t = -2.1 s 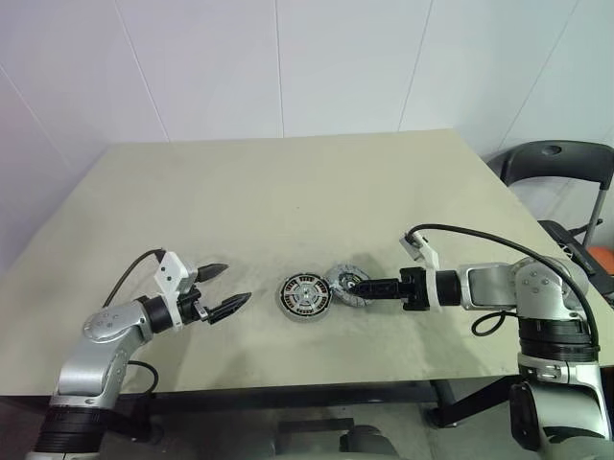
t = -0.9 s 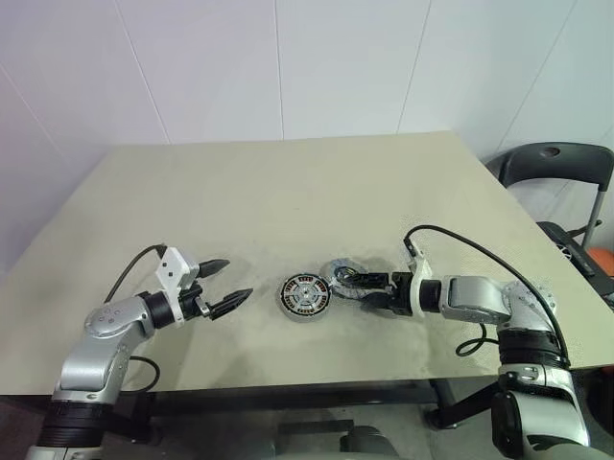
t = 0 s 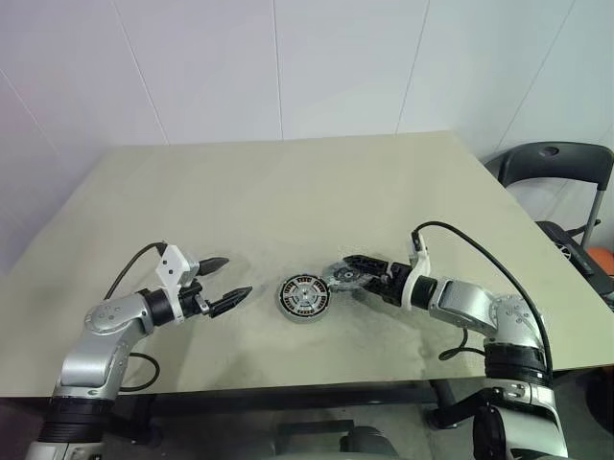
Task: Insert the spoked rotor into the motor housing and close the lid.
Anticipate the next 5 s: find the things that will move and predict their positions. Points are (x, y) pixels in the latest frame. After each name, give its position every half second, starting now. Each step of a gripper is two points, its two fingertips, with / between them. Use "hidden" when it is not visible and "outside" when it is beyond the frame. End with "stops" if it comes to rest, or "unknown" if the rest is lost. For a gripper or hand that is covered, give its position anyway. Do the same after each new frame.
gray round hinged lid: (346, 276) (348, 271) (337, 272) (306, 293) stops
left gripper: (229, 260)/(252, 287) (229, 259)/(252, 286) (229, 258)/(252, 285) (230, 257)/(253, 284) (230, 259)/(253, 286) (233, 263)/(256, 291) (236, 267)/(259, 297) stops
right gripper: (342, 259)/(354, 282) (334, 256)/(344, 275) (313, 260)/(323, 272) (290, 275)/(299, 273) (303, 292)/(314, 267) (302, 301)/(312, 270) (298, 307)/(306, 275) (296, 306)/(305, 274) (297, 304)/(307, 273) stops

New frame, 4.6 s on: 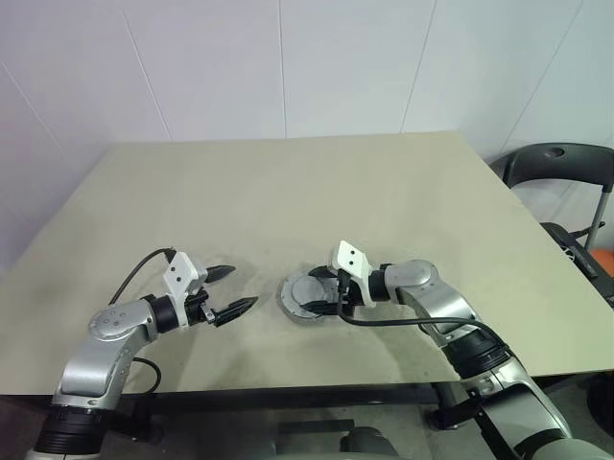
left gripper: (236, 267)/(259, 297) (236, 267)/(259, 297) (249, 270)/(266, 292) (274, 277)/(281, 288) (286, 281)/(290, 287) (294, 283)/(296, 287) (292, 284)/(294, 287) (291, 285)/(293, 289) (291, 286)/(293, 288) (284, 284)/(285, 287) (285, 279)/(284, 283)
right gripper: (299, 306)/(308, 273) (301, 306)/(309, 273) (302, 306)/(309, 273) (302, 306)/(310, 274) (302, 306)/(311, 275) (303, 309)/(312, 275) (308, 300)/(319, 282) (314, 289)/(328, 291) (316, 284)/(332, 302) (316, 289)/(323, 298) (313, 288)/(320, 296)

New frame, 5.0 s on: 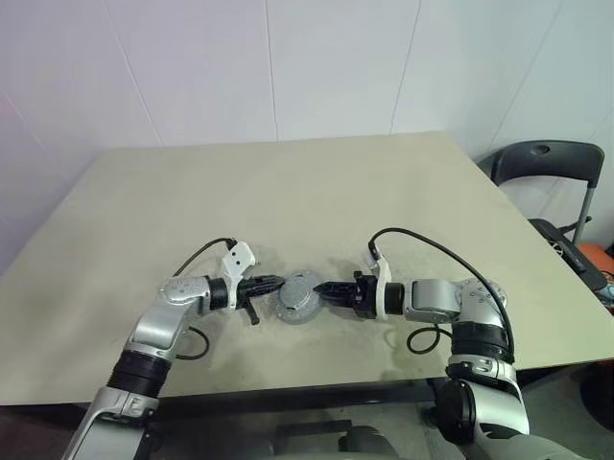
gray round motor housing: (300, 297) (302, 278) (307, 263) (298, 253) (285, 252) (275, 258) (270, 262) (271, 273) (227, 257) (201, 267) (204, 272)
gray round hinged lid: (300, 294) (302, 275) (307, 260) (298, 250) (285, 249) (275, 256) (270, 260) (271, 272) (227, 254) (201, 264) (204, 268)
left gripper: (285, 279)/(284, 283) (259, 264)/(256, 270) (256, 265)/(253, 272) (259, 261)/(257, 273) (265, 258)/(263, 272) (270, 255)/(263, 272) (270, 255)/(262, 273) (271, 265)/(262, 281) (224, 245)/(221, 262) (200, 254)/(200, 271) (205, 251)/(203, 280)
right gripper: (313, 288)/(320, 296) (318, 270)/(325, 278) (324, 255)/(331, 265) (316, 246)/(323, 256) (305, 245)/(313, 255) (296, 251)/(305, 260) (292, 252)/(302, 263) (294, 246)/(306, 263) (307, 281)/(329, 264) (310, 303)/(324, 270) (311, 300)/(325, 267)

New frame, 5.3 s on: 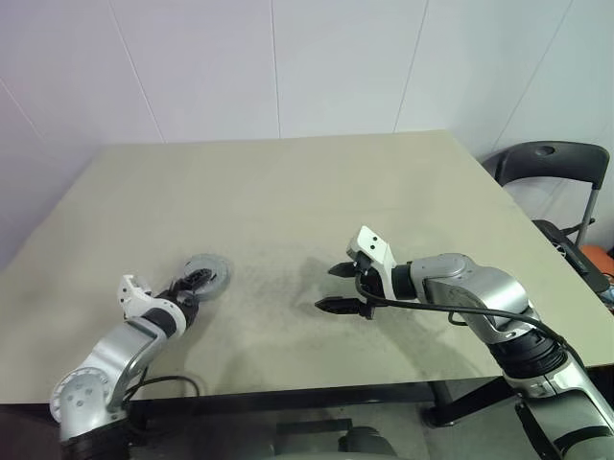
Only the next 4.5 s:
left gripper: (211, 270)/(212, 278) (200, 272)/(242, 289) (221, 250)/(254, 272) (237, 247)/(265, 271) (235, 253)/(262, 277) (232, 260)/(259, 284) stops
right gripper: (315, 305)/(327, 272) (331, 294)/(345, 264) (347, 293)/(361, 262) stops

